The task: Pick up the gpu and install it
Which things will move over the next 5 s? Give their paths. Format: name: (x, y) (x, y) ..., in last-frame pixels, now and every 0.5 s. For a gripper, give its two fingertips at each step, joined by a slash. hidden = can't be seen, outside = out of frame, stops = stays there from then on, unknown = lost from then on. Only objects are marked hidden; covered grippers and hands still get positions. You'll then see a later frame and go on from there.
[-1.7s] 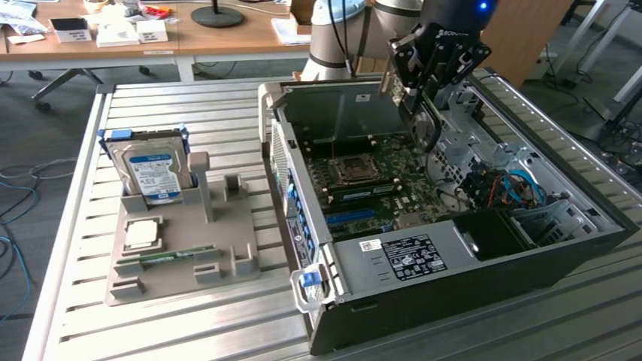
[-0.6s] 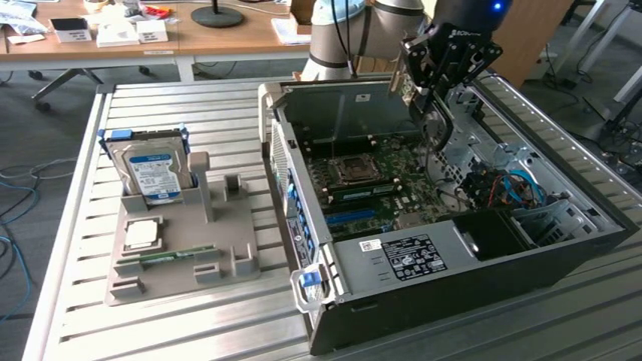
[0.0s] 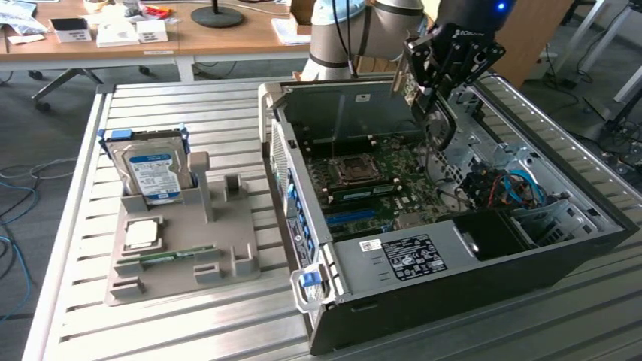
graphics card: (425, 105) (426, 105) (429, 105) (434, 104) (440, 103) (446, 101) (451, 100) (455, 99) (458, 99) stops
gripper: (435, 104)/(425, 105) (436, 104)/(425, 105) (439, 104)/(428, 105) (444, 103)/(433, 104) (449, 103)/(439, 104) (456, 102)/(446, 103) (462, 102)/(452, 102) (467, 101)/(457, 102) (472, 101)/(462, 101) stops

